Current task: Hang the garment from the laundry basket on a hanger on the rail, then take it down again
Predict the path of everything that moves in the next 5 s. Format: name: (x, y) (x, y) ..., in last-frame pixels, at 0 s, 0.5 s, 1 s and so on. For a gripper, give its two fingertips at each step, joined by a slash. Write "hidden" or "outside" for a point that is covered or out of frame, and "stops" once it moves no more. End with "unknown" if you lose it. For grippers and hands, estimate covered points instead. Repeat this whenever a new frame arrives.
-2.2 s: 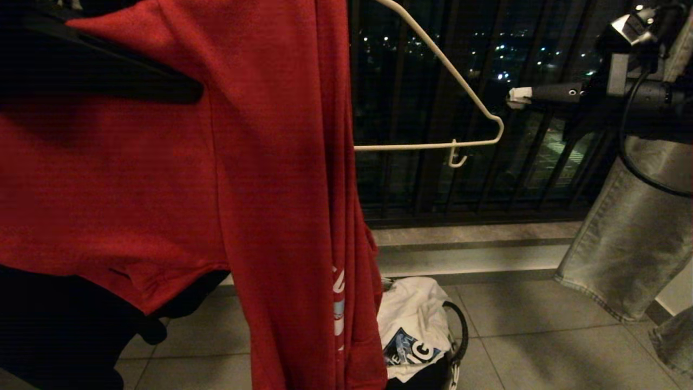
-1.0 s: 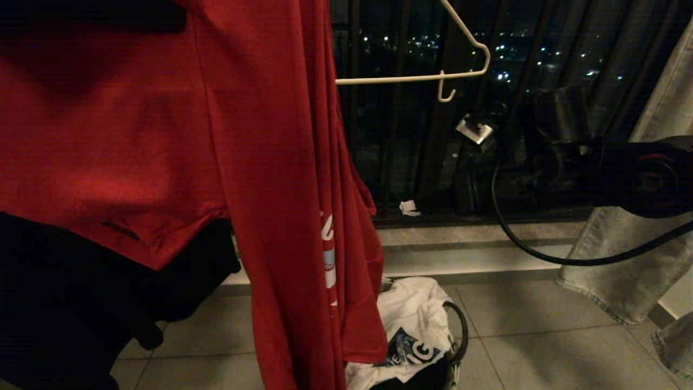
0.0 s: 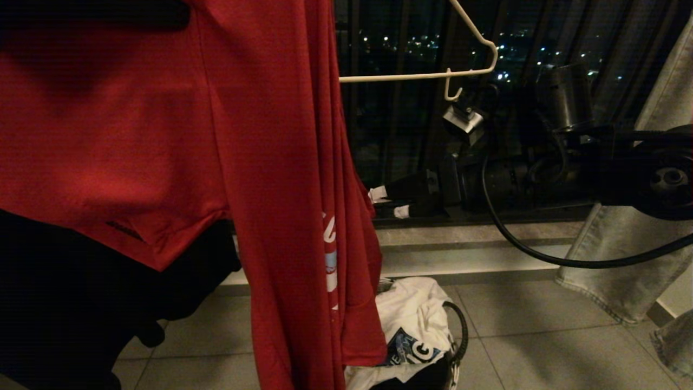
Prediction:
white wire hanger: (341, 14) (342, 14) (344, 8) (349, 6) (354, 7) (355, 8) (352, 11) (343, 19) (327, 32) (323, 43) (325, 54)
robot's left gripper: outside/(183, 1) outside outside outside outside outside outside outside outside outside outside
robot's right gripper: (372, 196)/(395, 212) (366, 186)/(393, 208) (360, 189)/(392, 210) (352, 195)/(386, 214) (349, 197)/(386, 214) (352, 201)/(382, 214) (369, 207)/(370, 207) (378, 197)/(379, 198) (386, 190)/(387, 191) (399, 177)/(400, 178) (412, 165)/(412, 166)

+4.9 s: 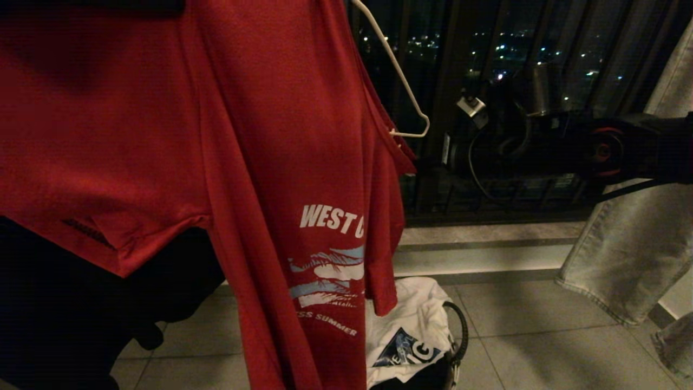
red printed T-shirt: (235, 165) (244, 176) (247, 173) (249, 170) (251, 168) (257, 173) (268, 181) (286, 196) (317, 208) (365, 215) (399, 220)
white wire hanger: (324, 48) (330, 70) (334, 68) (338, 64) (341, 63) (344, 70) (350, 79) (361, 96) (375, 108) (392, 115) (406, 125)
robot's left gripper: outside (192, 16)/(196, 21) (227, 64)/(231, 69) (225, 10)/(229, 15) (218, 13)/(222, 18) (222, 26)/(226, 31) (222, 23)/(226, 28) (238, 67)/(242, 72) (283, 88)/(287, 92) (316, 118)/(320, 120) (339, 139)/(343, 141)
robot's right gripper: (407, 170)/(408, 170) (421, 154)/(422, 154) (429, 146)/(430, 146) (428, 148)/(429, 149) (435, 153)/(436, 154) (447, 142)/(448, 142) (462, 134)/(463, 135) (464, 125)/(464, 126) (477, 116)/(477, 116) (490, 104)/(491, 104) (494, 96)/(495, 97)

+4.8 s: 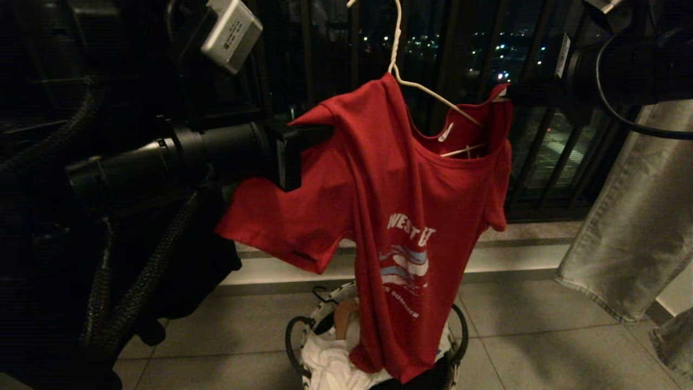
red printed T-shirt: (392, 218) (411, 224) (430, 230) (439, 229) (445, 227) (447, 220) (450, 218) (450, 215) (447, 215) (443, 216) (440, 217)
white wire hanger: (400, 121) (417, 129) (434, 138) (439, 148) (442, 157) (442, 153) stops
robot's left gripper: (330, 126)/(334, 127) (350, 152)/(354, 154) (381, 168)/(385, 170) (395, 191)/(398, 193) (397, 197)/(401, 199) (398, 194)/(402, 196) (399, 195)/(403, 197) (398, 190)/(402, 192) stops
robot's right gripper: (494, 99)/(495, 99) (495, 94)/(495, 95) (493, 90)/(494, 91) (491, 88)/(492, 89) (495, 82)/(495, 83) (478, 92)/(478, 93) (462, 103)/(463, 104) (454, 110)/(454, 111) (439, 124)/(440, 124) (434, 130)/(434, 131) (421, 120)/(442, 142)

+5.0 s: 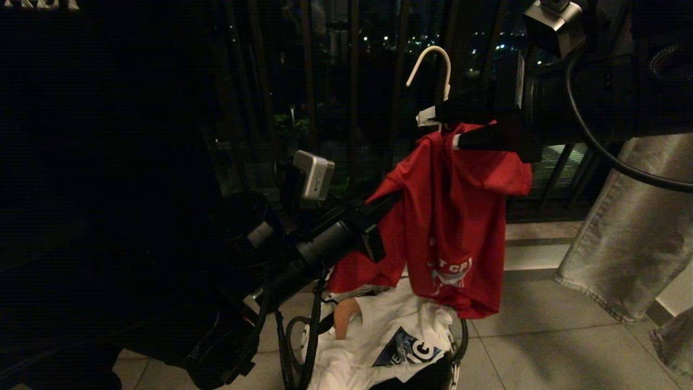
red printed T-shirt: (440, 217) (436, 209) (434, 204) (432, 199) (426, 203) (423, 220) (428, 233) (432, 237) (435, 224) (438, 232) (444, 245)
white wire hanger: (446, 152) (443, 140) (440, 135) (436, 131) (432, 141) (431, 162) (436, 177) (448, 178) (451, 158) (460, 158) (471, 174)
robot's left gripper: (399, 189)/(403, 190) (396, 179)/(400, 181) (392, 171)/(396, 173) (390, 167)/(393, 168) (387, 176)/(391, 177) (383, 197)/(386, 198) (382, 219)/(385, 221) (391, 227)/(395, 230) (387, 210)/(391, 212) (389, 213)/(393, 216) (395, 230)/(399, 233)
robot's right gripper: (421, 120)/(442, 142) (416, 119)/(451, 147) (418, 127)/(463, 150) (442, 148)/(490, 156) (493, 155)/(501, 154) (508, 179)/(509, 178) (517, 181)/(518, 181) (546, 171)/(547, 171) (568, 153)/(569, 153) (575, 150)/(576, 150) (600, 169)/(600, 167)

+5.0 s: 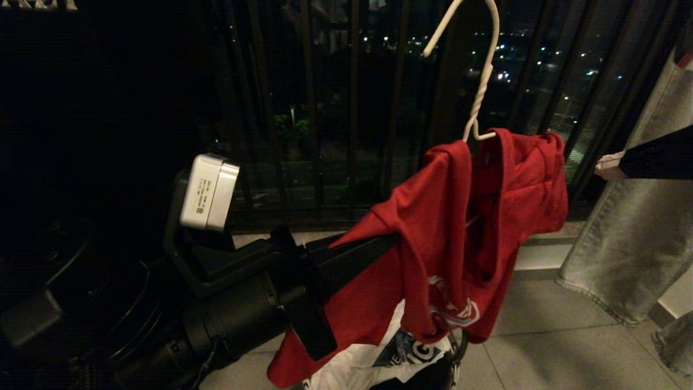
red printed T-shirt: (444, 245) (451, 260) (453, 261) (454, 260) (454, 260) (454, 260) (456, 262) (450, 280) (456, 285) (460, 284) (474, 282)
white wire hanger: (471, 174) (477, 183) (479, 177) (480, 170) (485, 169) (490, 168) (497, 170) (499, 200) (496, 198) (497, 197) (492, 194)
robot's left gripper: (395, 230)/(399, 233) (391, 239)/(395, 243) (384, 239)/(387, 243) (380, 233)/(383, 236) (378, 241)/(381, 245) (369, 224)/(373, 229) (366, 209)/(370, 213) (362, 181)/(365, 183) (363, 197)/(365, 199) (358, 198)/(368, 206) (337, 204)/(375, 243)
robot's right gripper: (600, 169)/(600, 167) (598, 155)/(604, 115) (567, 182)/(564, 107) (568, 213)/(553, 123) (542, 212)/(525, 121) (547, 243)/(518, 148) (543, 231)/(522, 165) (538, 208)/(535, 202) (542, 216)/(539, 209) (543, 214)/(541, 208) (542, 209)/(539, 203)

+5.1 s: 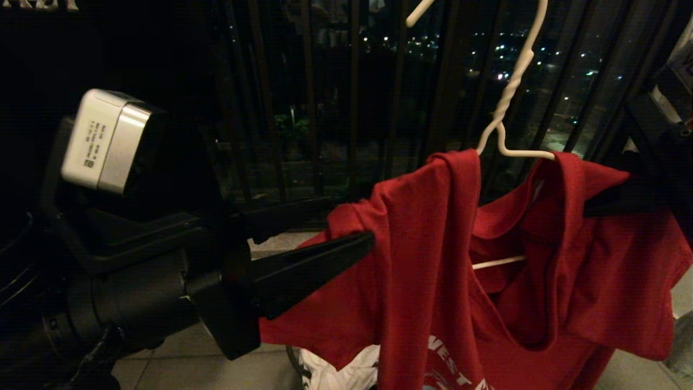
red printed T-shirt: (476, 282) (464, 275) (468, 263) (476, 229) (516, 217) (541, 236) (565, 255) (585, 271) (585, 272) stops
white wire hanger: (491, 194) (487, 188) (483, 163) (479, 112) (515, 93) (562, 124) (608, 155) (646, 180) (650, 183) (654, 187) (658, 191)
robot's left gripper: (333, 201)/(373, 243) (292, 157)/(334, 196) (271, 136)/(289, 148) (255, 120)/(256, 120) (205, 137)/(206, 137) (186, 172)/(188, 172) (207, 174)/(209, 175) (200, 167)/(202, 167) (196, 167)/(199, 167) stops
robot's right gripper: (541, 208)/(539, 202) (539, 205)/(537, 199) (531, 184)/(530, 178) (523, 153)/(524, 149) (564, 148)/(566, 145) (630, 175)/(632, 173) (685, 215)/(688, 212) outside outside outside outside

